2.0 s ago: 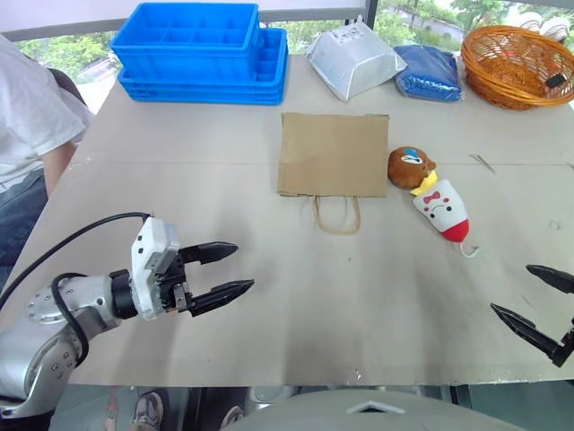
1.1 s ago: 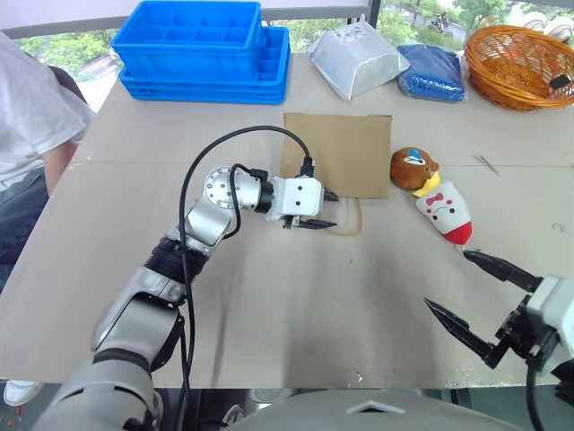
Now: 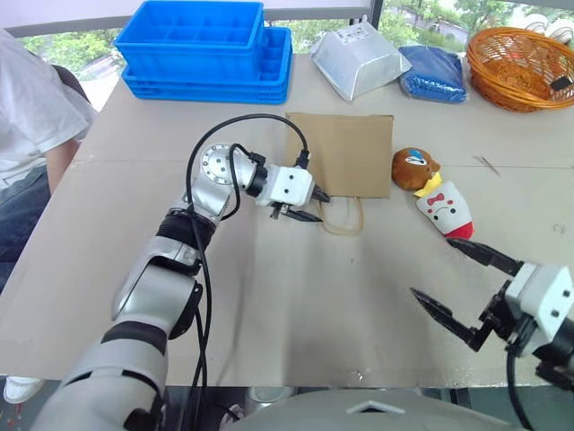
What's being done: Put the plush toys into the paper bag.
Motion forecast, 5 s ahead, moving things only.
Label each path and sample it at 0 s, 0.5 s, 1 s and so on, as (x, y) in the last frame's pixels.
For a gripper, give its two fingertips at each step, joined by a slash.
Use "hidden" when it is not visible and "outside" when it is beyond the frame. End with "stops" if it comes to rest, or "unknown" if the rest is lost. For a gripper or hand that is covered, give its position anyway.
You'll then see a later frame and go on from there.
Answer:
brown paper bag: (336, 157) (336, 157) (350, 174) (324, 178) (291, 189) (286, 193) (280, 198) (277, 191) (274, 183) (274, 176) (269, 175)
white and red plush toy: (443, 208) (443, 208) (443, 208) (443, 208) (443, 208) (443, 208) (443, 208) (443, 208) (443, 208) (443, 208) (411, 165)
left gripper: (330, 200)/(323, 221) (335, 207)/(329, 221) (386, 138)/(386, 141) (376, 130)/(376, 133) (339, 112)/(340, 117) (337, 141)/(338, 145) (335, 169)/(337, 172) (322, 154)/(323, 157) (309, 149)/(311, 152) (300, 145)/(301, 149) (299, 138)/(301, 142)
right gripper: (446, 239)/(410, 287) (470, 223)/(439, 274) (413, 203)/(397, 222) (345, 190)/(342, 198) (318, 209)/(312, 222) (301, 212)/(296, 226) (283, 215)/(279, 230) (329, 200)/(316, 219) (386, 178)/(363, 204) (446, 190)/(426, 205) (419, 161)/(401, 175)

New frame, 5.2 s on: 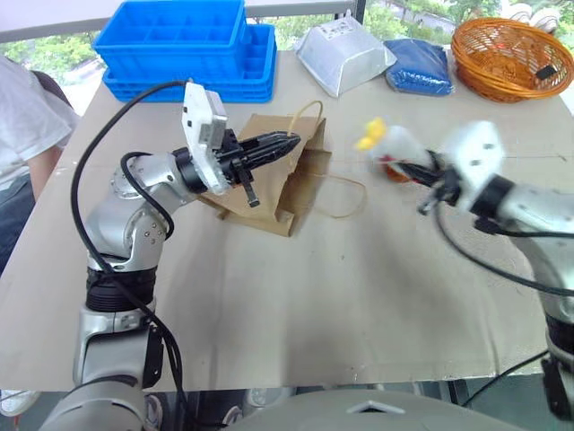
brown paper bag: (267, 174) (270, 176) (265, 181) (263, 180) (259, 180) (244, 192) (251, 197) (258, 201) stops
white and red plush toy: (398, 148) (322, 178) (283, 187) hidden hidden hidden hidden hidden hidden hidden hidden
brown bear plush toy: (413, 167) (413, 167) (413, 167) (374, 169) (327, 173) hidden hidden (282, 201) (282, 202) (282, 205) (283, 207)
left gripper: (299, 136)/(300, 139) (299, 133)/(300, 137) (296, 150)/(297, 154) (300, 143)/(302, 146) (307, 137)/(309, 140) (314, 135)/(316, 138) (307, 144)/(309, 148) (300, 154)/(301, 158) stops
right gripper: (408, 149)/(391, 163) (334, 166)/(330, 190) (315, 161)/(312, 202) (316, 163)/(310, 196) (294, 170)/(289, 194) (258, 186)/(257, 207) (296, 185)/(293, 199) (333, 184)/(329, 192) (346, 185)/(344, 188) (343, 183)/(341, 187) (339, 182)/(337, 186)

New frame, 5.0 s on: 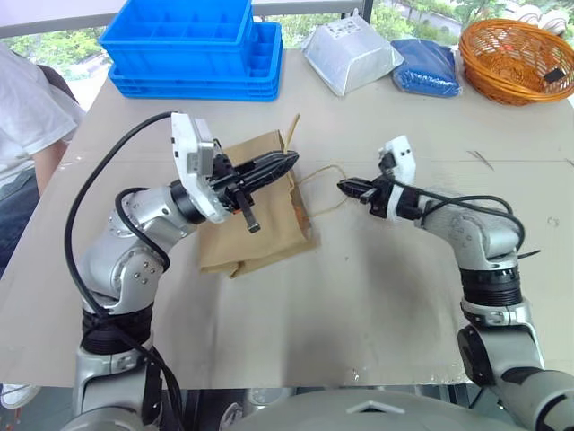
brown paper bag: (257, 204) (310, 177) (343, 168) (349, 177) (351, 189) (350, 197) (347, 193) (348, 188) (358, 185) (354, 196) (347, 211)
brown bear plush toy: (283, 207) (318, 188) (338, 181) (338, 188) (334, 198) (331, 204) (329, 200) (328, 193) hidden hidden hidden
left gripper: (298, 154)/(299, 157) (282, 110)/(283, 114) (288, 104)/(289, 107) (284, 125)/(286, 134) (277, 149)/(279, 168) (278, 172)/(279, 200) (289, 190)/(290, 226) (300, 196)/(303, 226) (314, 189)/(322, 195) (306, 189)/(312, 195) (298, 192)/(302, 202)
right gripper: (339, 182)/(337, 186) (363, 113)/(361, 118) (362, 108)/(359, 113) (379, 131)/(372, 147) (403, 157)/(391, 186) (396, 199)/(386, 224) (344, 229)/(343, 237) (318, 220)/(317, 227) (327, 228)/(326, 235) (400, 228)/(387, 254) (475, 227)/(449, 276)

